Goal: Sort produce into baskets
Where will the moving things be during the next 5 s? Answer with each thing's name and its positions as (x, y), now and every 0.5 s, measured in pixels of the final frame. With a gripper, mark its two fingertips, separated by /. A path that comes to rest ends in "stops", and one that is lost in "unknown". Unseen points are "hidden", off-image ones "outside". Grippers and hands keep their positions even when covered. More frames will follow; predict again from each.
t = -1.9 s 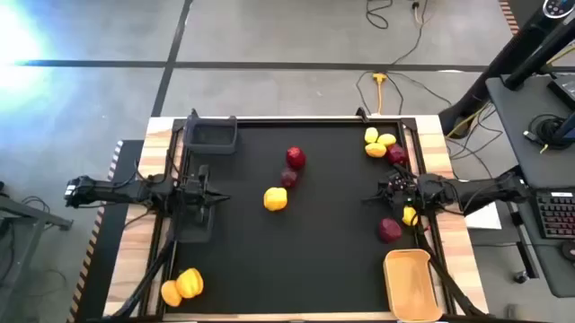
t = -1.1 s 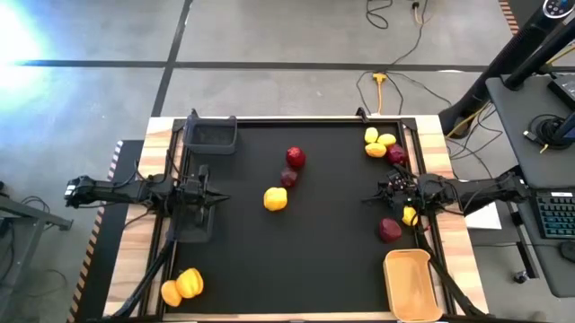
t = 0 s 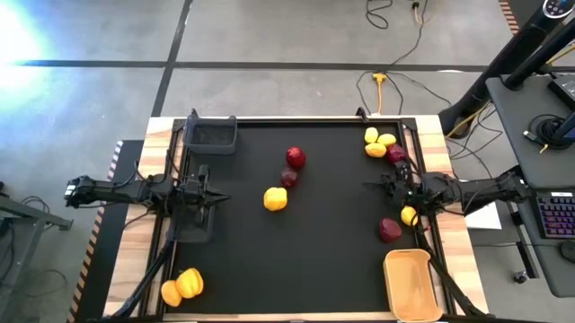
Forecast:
red-orange pomegranate: hidden (399, 189) hidden (399, 194) (397, 197) (397, 200) (397, 200) (397, 200) (397, 200) (396, 201) (389, 201)
right gripper: (362, 185)/(362, 183) (347, 203)/(347, 201) (362, 211)/(359, 202) (379, 202)/(377, 184) (384, 192)/(387, 176) (386, 187)/(396, 172) (384, 189)/(401, 177) (384, 192)/(405, 184) (384, 197)/(406, 191) (384, 201)/(407, 196) (378, 201)/(401, 199)

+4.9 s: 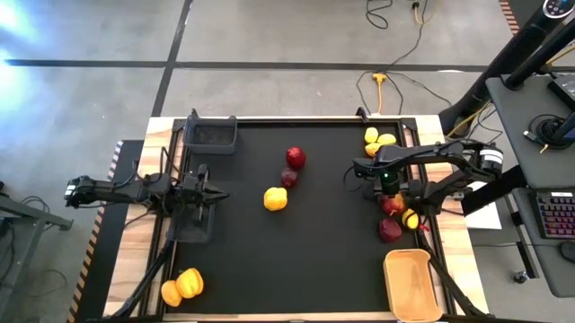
red-orange pomegranate: (393, 202) (375, 199) (367, 198) (376, 231) hidden hidden hidden hidden (405, 271) stops
left gripper: (229, 194)/(229, 196) (229, 184)/(229, 186) (228, 181)/(228, 182) (226, 191)/(226, 193) (224, 201)/(224, 203) (226, 204)/(226, 206) (229, 202)/(229, 204) (231, 200)/(231, 202) stops
right gripper: (382, 202)/(404, 199) (365, 197)/(386, 197) (357, 196)/(378, 196) (367, 232)/(386, 225) (388, 263)/(408, 257) (400, 276)/(420, 272) (397, 274)/(419, 269) (396, 270)/(417, 263) (388, 253)/(408, 243) (364, 193)/(381, 178) (379, 162)/(399, 149)

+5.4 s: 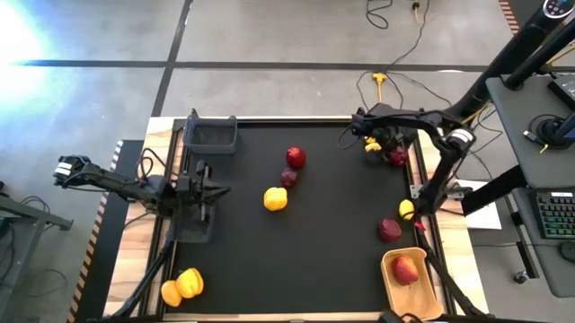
dark red fruit: (396, 155) (392, 159) (387, 163) hidden hidden hidden (420, 295) stops
right gripper: (387, 161)/(405, 149) (383, 165)/(400, 152) (379, 168)/(395, 155) (395, 227)/(406, 212) (416, 301)/(422, 283) (407, 285)/(410, 265) (399, 269)/(399, 248) (336, 209)/(337, 185) (300, 175)/(305, 153) (294, 170)/(300, 150) (294, 171)/(299, 152)

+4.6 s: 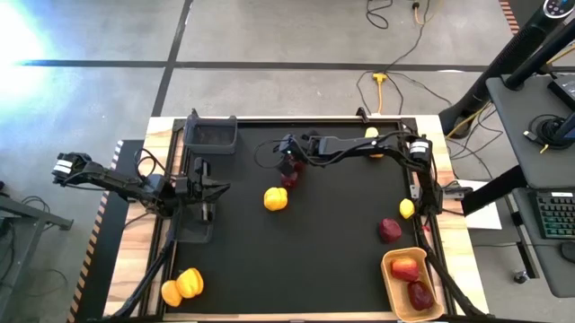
glossy red fruit: (296, 161) (296, 161) hidden hidden hidden hidden hidden (401, 285) stops
right gripper: (294, 170)/(299, 151) (294, 171)/(299, 153) (308, 179)/(311, 160) (339, 204)/(337, 186) (401, 271)/(388, 257) (411, 290)/(393, 279) (409, 275)/(390, 261) (390, 237)/(378, 218) (390, 241)/(378, 222) (386, 242)/(376, 224) (409, 282)/(394, 270)

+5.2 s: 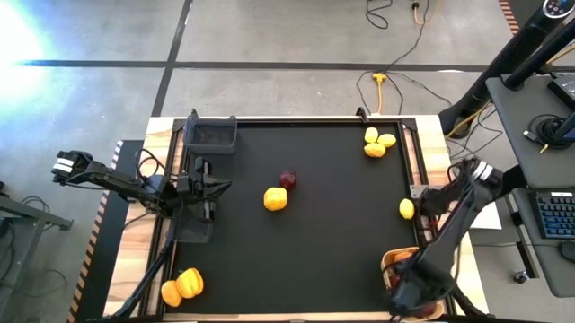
left gripper: (232, 181)/(232, 183) (232, 181)/(232, 183) (232, 181)/(232, 183) (232, 181)/(232, 183) (233, 181)/(233, 183) (230, 178)/(230, 180) (227, 175)/(227, 177) (226, 174)/(226, 175) (225, 173)/(225, 175) (222, 170)/(222, 172) (220, 168)/(220, 170)
right gripper: (421, 301)/(403, 293) (412, 286)/(394, 274) (403, 271)/(385, 256) (331, 222)/(324, 198) (293, 194)/(292, 170) (291, 193)/(291, 171) (289, 192)/(290, 171) (289, 191)/(290, 173) (298, 198)/(298, 180) (340, 226)/(333, 211) (381, 255)/(367, 241)

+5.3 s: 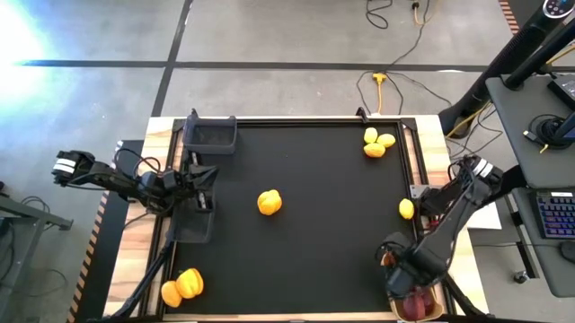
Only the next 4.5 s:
yellow bell pepper: (270, 202) (270, 202) (270, 202) (270, 202) (270, 202) (275, 202) (287, 207) (298, 210) (296, 212) (291, 206)
left gripper: (218, 167)/(218, 169) (237, 179)/(235, 183) (255, 191)/(253, 198) (263, 192)/(260, 205) (269, 191)/(265, 211) (275, 193)/(270, 214) (289, 197)/(284, 218) (300, 200)/(295, 221) (298, 202)/(293, 223) (294, 196)/(291, 217)
right gripper: (406, 272)/(388, 259) (398, 261)/(380, 246) (389, 251)/(373, 233) (349, 236)/(344, 215) (312, 224)/(318, 200) (315, 228)/(319, 204) (315, 229)/(317, 205) (307, 229)/(307, 205) (297, 224)/(297, 201) (300, 223)/(301, 198)

